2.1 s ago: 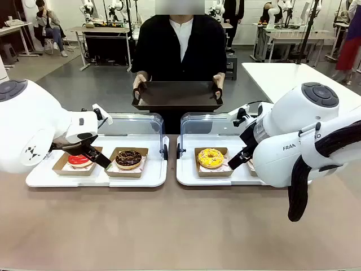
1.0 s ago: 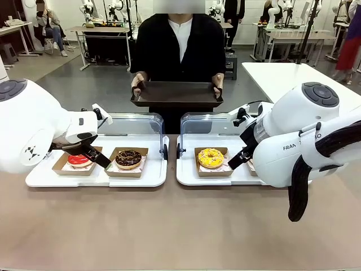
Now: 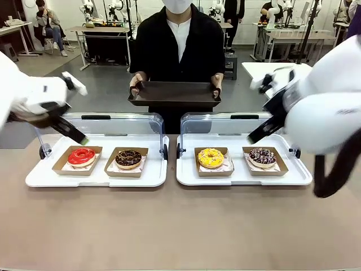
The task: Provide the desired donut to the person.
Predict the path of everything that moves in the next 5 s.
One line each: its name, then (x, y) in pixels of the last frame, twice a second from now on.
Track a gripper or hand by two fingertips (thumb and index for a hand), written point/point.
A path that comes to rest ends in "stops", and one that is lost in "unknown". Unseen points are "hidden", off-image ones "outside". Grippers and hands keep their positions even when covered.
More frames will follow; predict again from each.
black serving tray with handles: (174, 94) (175, 93) (175, 93) (175, 93) (175, 92) (175, 91) (176, 89) (175, 88) (175, 85) (175, 84) (173, 83)
hand on the left: (141, 81)/(135, 94) (141, 80)/(135, 94) (142, 80)/(136, 93) (142, 80)/(136, 93) (142, 80)/(136, 93) (142, 78)/(136, 92) (143, 76)/(136, 90) (142, 74)/(135, 89) (129, 62)/(125, 72) (131, 77)/(128, 89) (133, 90)/(130, 106)
hand on the right: (212, 78)/(216, 97) (212, 78)/(216, 96) (212, 78)/(216, 96) (212, 78)/(216, 96) (212, 77)/(216, 95) (213, 77)/(216, 94) (215, 78)/(218, 91) (210, 78)/(215, 90) (211, 77)/(216, 89) (210, 75)/(215, 88) (208, 74)/(214, 87)
robot's left gripper: (85, 143)/(66, 130) (43, 124)/(23, 109) (43, 127)/(24, 111) (34, 99)/(24, 87) (12, 80)/(18, 75) (7, 101)/(17, 95) (8, 103)/(17, 96) stops
robot's right gripper: (272, 128)/(251, 140) (325, 108)/(301, 123) (325, 109)/(301, 123) (321, 82)/(312, 88) (333, 57)/(346, 56) (329, 91)/(342, 99) (337, 98)/(351, 109) (333, 100)/(348, 111) (338, 101)/(352, 111) stops

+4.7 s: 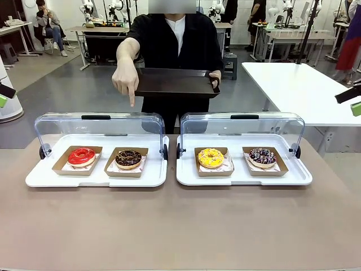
black serving tray with handles: (174, 83) (172, 83) (171, 83) (173, 83) (178, 82) (179, 82) (181, 83) stops
hand on the right: (209, 75)/(214, 88) (208, 74)/(213, 87) (207, 74)/(213, 86) (209, 74)/(214, 86) (213, 73)/(218, 86) (215, 73)/(220, 86) (216, 74)/(221, 87) stops
robot's left gripper: (6, 105)/(16, 97) (6, 105)/(16, 97) (6, 105)/(16, 97) (11, 103)/(25, 90) (75, 138)/(91, 120) (101, 170)/(114, 151) (102, 170)/(114, 152) (103, 171)/(115, 153) (104, 176)/(115, 159) (106, 181)/(117, 164) (104, 179)/(114, 162)

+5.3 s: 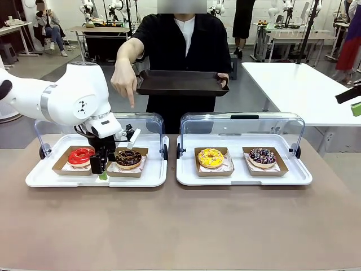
chocolate sprinkled donut in a cardboard box: (127, 162) (127, 162) (127, 162) (127, 162) (127, 162) (126, 162) (120, 156) (108, 136) (94, 110) (111, 92) (113, 91)
hand on the left: (135, 91)/(133, 107) (135, 90)/(133, 107) (134, 89)/(131, 106) (134, 88)/(131, 105) (134, 88)/(132, 105) (134, 88)/(133, 105) (136, 73)/(134, 86) (139, 67)/(136, 80) (143, 73)/(136, 87) (142, 77)/(137, 87) (140, 77)/(135, 86)
robot's left gripper: (105, 179)/(114, 163) (107, 180)/(114, 163) (107, 181)/(115, 164) (109, 179)/(113, 170) (111, 175)/(111, 175) (111, 175)/(111, 175) (107, 168)/(108, 167) (77, 146)/(77, 146) (69, 114)/(69, 114) (92, 95)/(92, 95) (92, 95)/(92, 95)

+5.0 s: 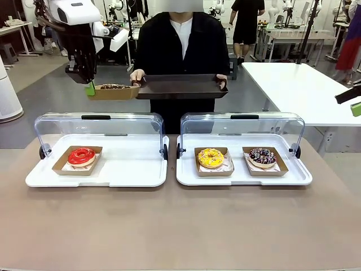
chocolate sprinkled donut in a cardboard box: (113, 91) (114, 92) (114, 92) (120, 85) (133, 78) (142, 85) (143, 89) (144, 91) (144, 91) (142, 91) (140, 91)
black serving tray with handles: (180, 87) (176, 93) (172, 99) (169, 101) (168, 99) (168, 97) (168, 97) (169, 98) (169, 98) (167, 98) (165, 98)
hand on the left: (140, 77)/(135, 86) (134, 80)/(127, 90) (127, 83)/(119, 94) (123, 85)/(115, 95) (123, 84)/(115, 94) (121, 83)/(116, 93) (121, 83)/(116, 92) (121, 83)/(116, 94) (121, 83)/(116, 94) (120, 84)/(115, 94) (118, 84)/(112, 94)
hand on the right: (217, 76)/(222, 89) (216, 80)/(222, 93) (215, 84)/(222, 96) (214, 85)/(222, 98) (214, 84)/(221, 96) (214, 82)/(221, 95) (214, 81)/(221, 95) (214, 82)/(221, 95) (214, 82)/(221, 95) (212, 82)/(220, 95) (211, 81)/(218, 95)
robot's left gripper: (92, 95)/(92, 95) (92, 95)/(92, 95) (92, 95)/(92, 95) (95, 90)/(95, 89) (116, 80)/(116, 80) (126, 87)/(126, 87) (128, 93)/(128, 93) (126, 97)/(129, 93) (126, 97)/(130, 91) (124, 95)/(130, 85) (122, 93)/(129, 82)

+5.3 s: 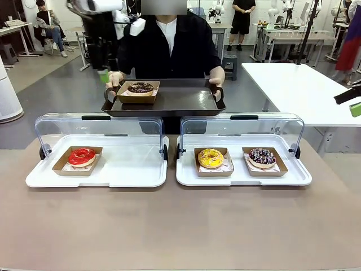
chocolate sprinkled donut in a cardboard box: (139, 91) (139, 91) (143, 86) (150, 87) (150, 87) (151, 87) (151, 85) (150, 86) (149, 86) (147, 84) (145, 83)
black serving tray with handles: (164, 98) (164, 98) (166, 91) (171, 91) (171, 91) (171, 91) (171, 90) (170, 92) (168, 91) (166, 90) (164, 88)
hand on the left: (117, 85)/(111, 94) (117, 85)/(112, 94) (122, 80)/(117, 91) (132, 82)/(127, 93) (133, 82)/(129, 93) (135, 82)/(131, 92) (134, 80)/(130, 91) (134, 80)/(129, 90) (133, 80)/(128, 90) (130, 78)/(125, 88) (128, 77)/(123, 88)
hand on the right: (210, 81)/(217, 95) (210, 81)/(217, 95) (209, 77)/(216, 92) (212, 85)/(215, 93) (212, 82)/(216, 92) (213, 82)/(216, 92) (224, 67)/(229, 74) (262, 73)/(263, 79) (265, 84)/(269, 99) (262, 88)/(269, 103) (260, 89)/(268, 104)
robot's left gripper: (107, 83)/(116, 73) (79, 100)/(91, 87) (78, 104)/(89, 91) (78, 103)/(90, 90) (64, 84)/(77, 74) (10, 89)/(28, 81) outside outside stops

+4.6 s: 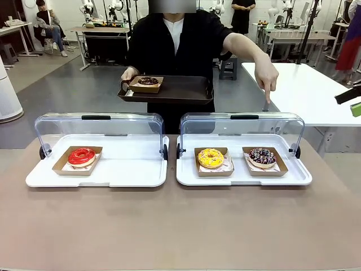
hand on the left: (130, 78)/(125, 88) (127, 77)/(122, 88) (122, 77)/(118, 88) (124, 78)/(120, 88) (126, 78)/(122, 88) (129, 78)/(125, 88) stops
hand on the right: (261, 88)/(269, 103) (259, 89)/(267, 104) (253, 90)/(265, 104) (254, 90)/(266, 104) (254, 89)/(266, 103) (255, 89)/(266, 103) (256, 90)/(266, 104) (256, 91)/(266, 105) (256, 92)/(266, 108) stops
robot's right gripper: (337, 101)/(352, 112) (337, 101)/(352, 112) (337, 101)/(352, 112) (337, 101)/(352, 112) (337, 101)/(352, 112) (337, 101)/(352, 112) (337, 101)/(352, 112) (337, 101)/(351, 112) (325, 87)/(330, 97) (289, 121)/(295, 135) (284, 130)/(292, 145)

